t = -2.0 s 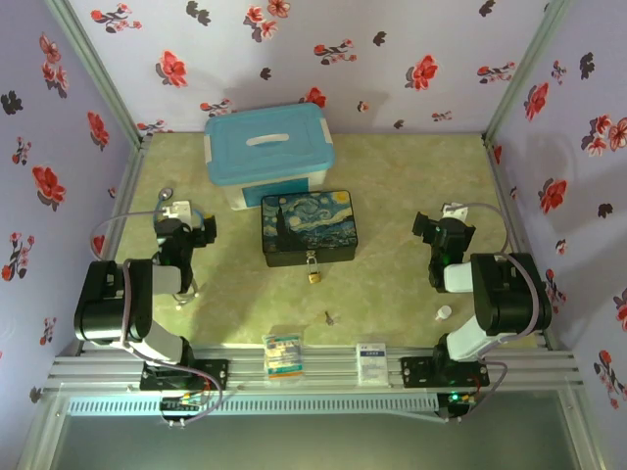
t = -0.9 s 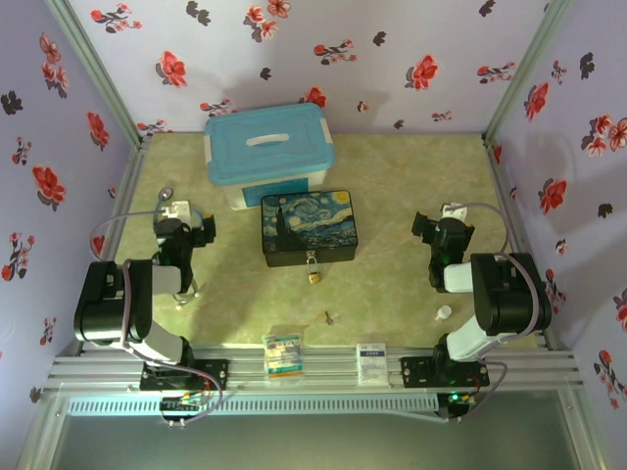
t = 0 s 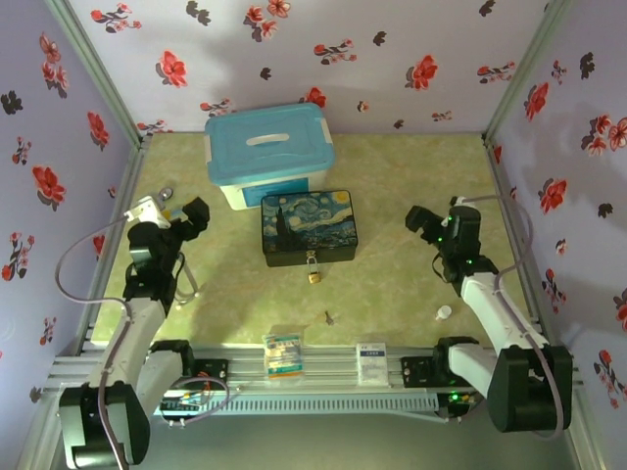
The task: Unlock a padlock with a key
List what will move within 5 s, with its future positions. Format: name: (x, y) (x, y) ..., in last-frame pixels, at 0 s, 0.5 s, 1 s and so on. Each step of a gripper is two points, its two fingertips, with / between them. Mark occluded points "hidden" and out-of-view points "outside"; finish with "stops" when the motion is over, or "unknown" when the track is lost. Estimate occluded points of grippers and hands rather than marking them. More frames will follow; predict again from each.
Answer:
small metal key: (328, 318) (328, 318) hidden hidden hidden hidden (339, 301) (332, 294) (313, 286) stops
robot's left gripper: (168, 211)/(196, 197) (239, 242)/(266, 238) (260, 271)/(286, 266) (266, 275)/(291, 268) (264, 274)/(289, 266) (269, 279)/(293, 271) (301, 291)/(320, 281) (312, 292)/(313, 268) (317, 288)/(312, 267) (314, 283)/(311, 272) (311, 282)/(310, 280)
robot's right gripper: (415, 212)/(444, 227) (344, 272)/(373, 270) (324, 310)/(344, 306) (322, 324)/(336, 320) (326, 323)/(333, 321) (337, 319)/(337, 319) (340, 304)/(340, 304) (331, 290)/(331, 290) (306, 286)/(306, 286) (311, 289)/(311, 289) (317, 290)/(317, 290)

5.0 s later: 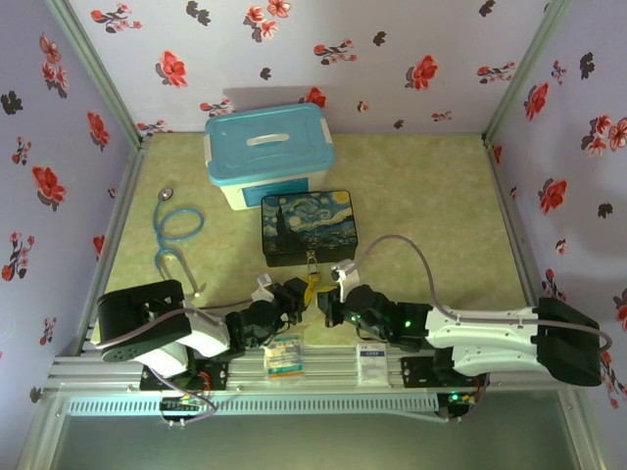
small metal key: (317, 287) (321, 282) (324, 276) (326, 277) (325, 277) (325, 277) (333, 274) (350, 284) stops
robot's left gripper: (311, 282)/(310, 280) (307, 274)/(307, 274) (321, 249)/(321, 249) (325, 259)/(325, 259) (326, 258)/(326, 258) (326, 259)/(326, 259) (300, 262)/(319, 259) (292, 277)/(320, 275) (305, 270)/(327, 270) (311, 273)/(323, 273) (316, 271)/(320, 271)
robot's right gripper: (317, 290)/(317, 290) (316, 292)/(339, 280) (328, 291)/(342, 281) (325, 286)/(331, 277) (322, 282)/(324, 278) (323, 280)/(324, 280) (334, 279)/(334, 279) (351, 288)/(351, 288) stops

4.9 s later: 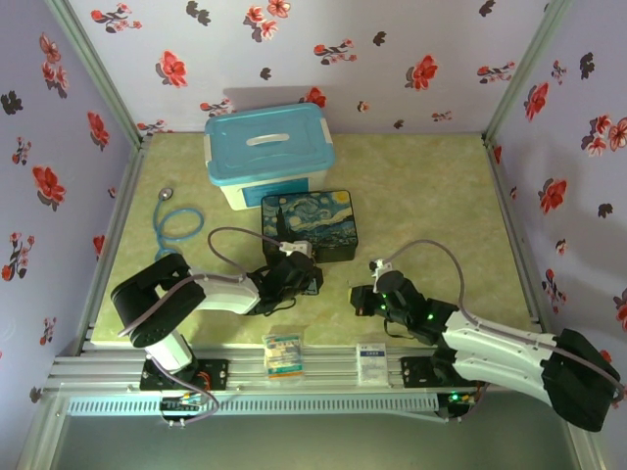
small metal key: (350, 287) (343, 287) (336, 288) (329, 291) (323, 290) (323, 289) (324, 287) (323, 284) stops
robot's right gripper: (351, 291)/(351, 291) (342, 292)/(342, 292) (335, 293)/(335, 293) (329, 298)/(329, 298) (323, 295)/(323, 295) (323, 296)/(323, 296) (324, 292)/(324, 292) (322, 291)/(322, 291) (325, 288)/(325, 288) stops

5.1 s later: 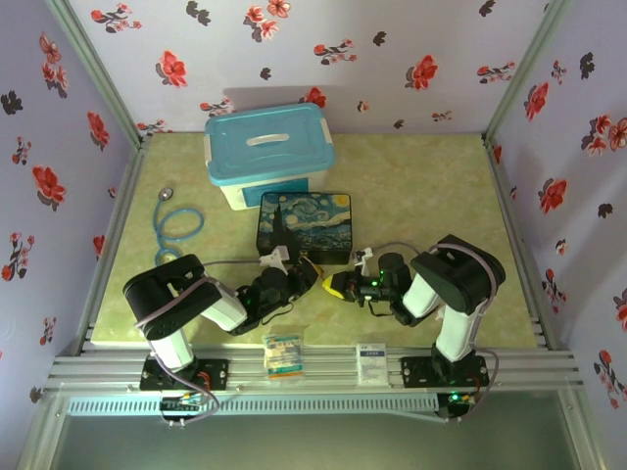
small metal key: (324, 281) (325, 278) (328, 277) (332, 279) (333, 279) (336, 279) (334, 277) (335, 278) (338, 279) (342, 280) (344, 279)
brass padlock: (315, 267) (315, 264) (318, 264) (321, 266) (322, 266) (325, 266) (323, 265) (325, 266) (329, 266) (332, 267) (335, 267)
Starry Night tin box: (305, 228) (306, 226) (307, 226) (309, 227) (312, 227) (315, 228) (312, 227) (313, 228) (318, 229) (323, 229) (326, 229)
robot's left gripper: (317, 269)/(319, 268) (319, 266)/(320, 265) (320, 267)/(322, 266) (325, 269)/(327, 267) (326, 268)/(328, 266) (330, 268)/(331, 267) (327, 265)/(328, 264) (328, 267)/(329, 265) (333, 271)/(334, 270) (337, 268)/(338, 267) (339, 270)/(340, 268)
robot's right gripper: (324, 284)/(324, 284) (325, 280)/(325, 280) (327, 281)/(327, 281) (332, 282)/(332, 282) (333, 280)/(333, 280) (337, 280)/(337, 280) (333, 279)/(333, 279) (332, 283)/(332, 283) (339, 286)/(339, 286) (343, 282)/(343, 282) (345, 276)/(345, 276)

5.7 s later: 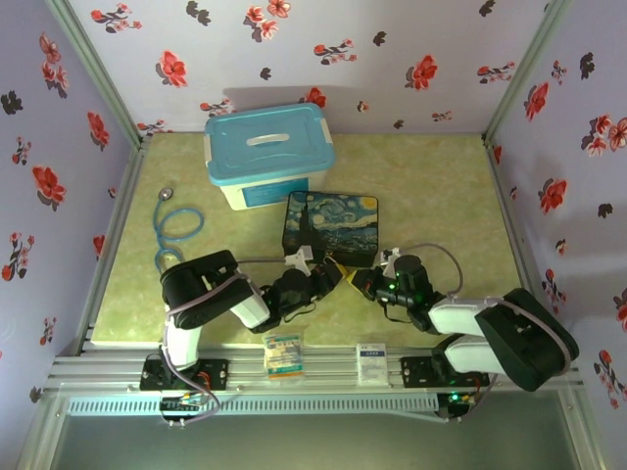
small metal key: (348, 278) (349, 280) (352, 285) (352, 286) (352, 286) (350, 287) hidden hidden hidden hidden (343, 293)
brass padlock: (338, 268) (340, 271) (342, 274) (342, 274) (341, 274) (339, 277) (335, 279) hidden hidden hidden (335, 281)
robot's left gripper: (343, 270)/(344, 268) (344, 272)/(346, 270) (348, 278)/(349, 276) (347, 278)/(348, 277) (346, 277)/(347, 276) (343, 280)/(344, 279) (343, 281)/(344, 279) (339, 280)/(340, 279) (339, 278)/(340, 276) (338, 280)/(339, 278) (339, 284)/(340, 283)
robot's right gripper: (349, 278)/(349, 278) (347, 279)/(355, 285) (365, 279)/(371, 279) (355, 293)/(357, 293) (352, 290)/(354, 290) (355, 288)/(366, 284) (344, 295)/(353, 288) (341, 290)/(345, 287) (343, 285)/(345, 283) (339, 290)/(340, 290) (338, 297)/(339, 297)

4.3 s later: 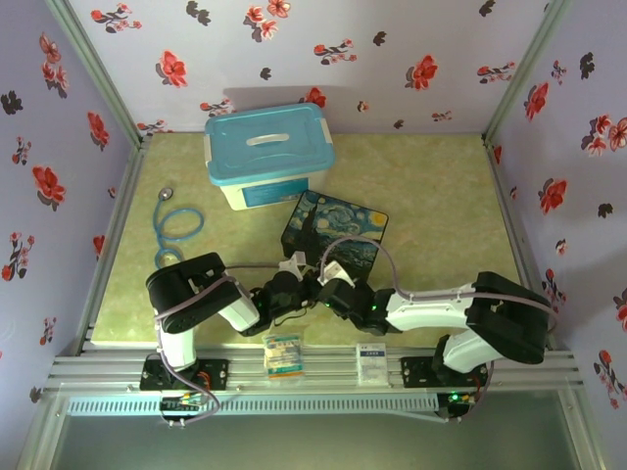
brass padlock: hidden (336, 281) (334, 282) (331, 284) (328, 283) (326, 282) hidden hidden hidden (313, 269) (316, 272)
Starry Night tin box: (334, 235) (336, 237) (336, 236) (336, 237) (334, 236) (330, 234) (323, 231) (313, 229) (308, 228) (316, 228) (320, 230)
robot's left gripper: (337, 278)/(338, 276) (340, 284)/(341, 283) (337, 284)/(339, 282) (330, 283)/(334, 279) (327, 288)/(329, 287) (323, 285)/(324, 284) (309, 280)/(310, 280) (298, 279)/(299, 279) (299, 276)/(300, 277) (310, 273)/(310, 275) (317, 269)/(318, 270)
robot's right gripper: (341, 286)/(342, 285) (340, 296)/(340, 296) (335, 299)/(335, 299) (331, 301)/(331, 301) (326, 301)/(326, 301) (325, 300)/(339, 293) (342, 275)/(361, 272) (346, 259)/(367, 260) (350, 256)/(371, 257) (347, 253)/(367, 255) (359, 247)/(379, 251)

